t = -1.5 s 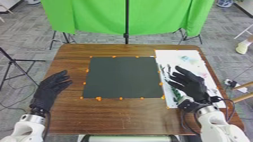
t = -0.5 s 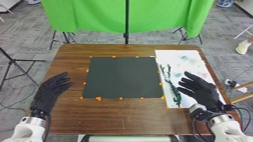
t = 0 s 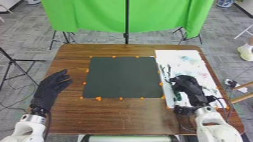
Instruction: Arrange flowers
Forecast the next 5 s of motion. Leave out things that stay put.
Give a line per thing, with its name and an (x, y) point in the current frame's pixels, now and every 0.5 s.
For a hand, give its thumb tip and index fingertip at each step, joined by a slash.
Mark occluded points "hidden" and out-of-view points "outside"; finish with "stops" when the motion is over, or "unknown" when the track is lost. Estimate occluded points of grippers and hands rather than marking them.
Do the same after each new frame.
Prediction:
green leafy sprig: (176, 93) (176, 93) (176, 93) (175, 93) (172, 93) (175, 89) (180, 84) (156, 83) (127, 81) (104, 81) (100, 84)
left hand: (62, 88)/(72, 81) (62, 89)/(73, 82) (63, 89)/(73, 83) (63, 89)/(73, 82) (63, 89)/(73, 83) (62, 90)/(72, 83) (60, 90)/(71, 83) (55, 95)/(66, 87) (49, 100)/(60, 92) (45, 103)/(56, 95) (51, 101)/(62, 93)
right hand: (176, 92)/(169, 80) (179, 96)/(169, 88) (182, 100)/(168, 95) (182, 103)/(170, 102) (175, 103)/(170, 100) (176, 98)/(172, 96) (179, 92)/(175, 91) (155, 90)/(151, 89) (128, 89)/(124, 87) (106, 89)/(101, 87) (102, 93)/(98, 91)

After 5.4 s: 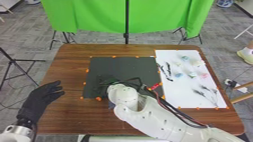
branched sprig with olive buds: (207, 95) (207, 95) (207, 95) hidden hidden (207, 95) (207, 95) (207, 95) (207, 96) (208, 96) (207, 90)
right hand: (102, 94)/(98, 93) (102, 95)/(97, 92) (103, 91)/(95, 86) (140, 71)/(129, 65) (190, 65)/(176, 59) (223, 86)/(207, 82) (228, 91)/(213, 88) (225, 95)/(209, 92) (220, 98)/(209, 95) (215, 100)/(209, 98) (215, 94)/(210, 91)

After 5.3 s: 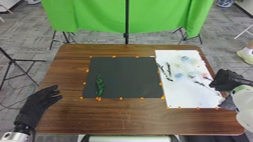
branched sprig with olive buds: (207, 85) (172, 70) (137, 73) (124, 78) (123, 82) (121, 84) stops
left hand: (51, 104)/(62, 97) (52, 105)/(63, 97) (54, 105)/(65, 97) (56, 105)/(67, 97) (58, 105)/(69, 97) stops
right hand: (215, 89)/(210, 85) (183, 73)/(177, 69) (147, 75)/(141, 71) (132, 80)/(127, 77) (130, 85)/(125, 82) (128, 87)/(121, 83) (126, 88)/(117, 81) (127, 89)/(119, 84) (131, 91)/(125, 91) (128, 93)/(123, 95) (126, 93)/(118, 94)

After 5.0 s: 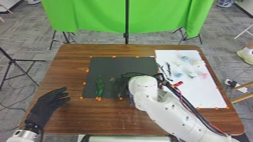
dark forked sprig: (165, 71) hidden (165, 71) (165, 71) (163, 74) (162, 77) (161, 78) (161, 80) stops
right hand: (126, 93)/(118, 94) (139, 74)/(128, 67) (164, 71)/(155, 70) (169, 74)/(159, 73) (166, 77)/(159, 78) (164, 80)/(159, 81) (164, 81)/(158, 82) (165, 83)/(156, 83) (166, 84)/(156, 84) (165, 85)/(157, 84) (164, 86)/(158, 84)

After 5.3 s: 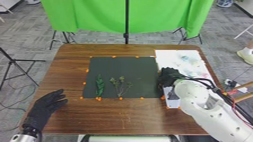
dark forked sprig: (161, 82) (160, 82) (158, 82) (158, 83) (157, 83) (152, 84) (150, 76) (145, 80) (139, 85) stops
right hand: (163, 86)/(159, 84) (164, 87)/(160, 84) (163, 88)/(159, 85) (162, 89)/(158, 87) (160, 92)/(156, 89) (161, 91)/(157, 88) (159, 82)/(154, 80) (152, 86)/(148, 83) (146, 90)/(142, 87) (146, 91)/(140, 85) (152, 88)/(146, 80)

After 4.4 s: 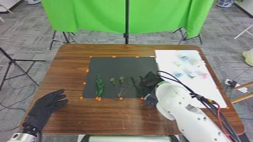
blue flower head: (179, 75) (179, 75) hidden hidden (176, 75) (169, 73) (161, 71) (123, 67) (92, 78) (89, 84) (90, 87)
left hand: (57, 108)/(68, 101) (57, 108)/(68, 101) (57, 108)/(68, 101) (57, 108)/(68, 101) (56, 108)/(67, 100) (54, 105)/(65, 98) (51, 103)/(62, 96) (46, 91)/(57, 84) (47, 88)/(58, 81) (51, 88)/(62, 81) (52, 88)/(63, 81)
right hand: (145, 91)/(140, 86) (147, 92)/(142, 84) (170, 76)/(161, 66) (180, 84)/(172, 74) (182, 87)/(176, 78) (173, 81)/(168, 75) (164, 75)/(161, 72) (127, 71)/(123, 66) (95, 80)/(90, 74) (92, 86)/(87, 80) (94, 89)/(87, 79)

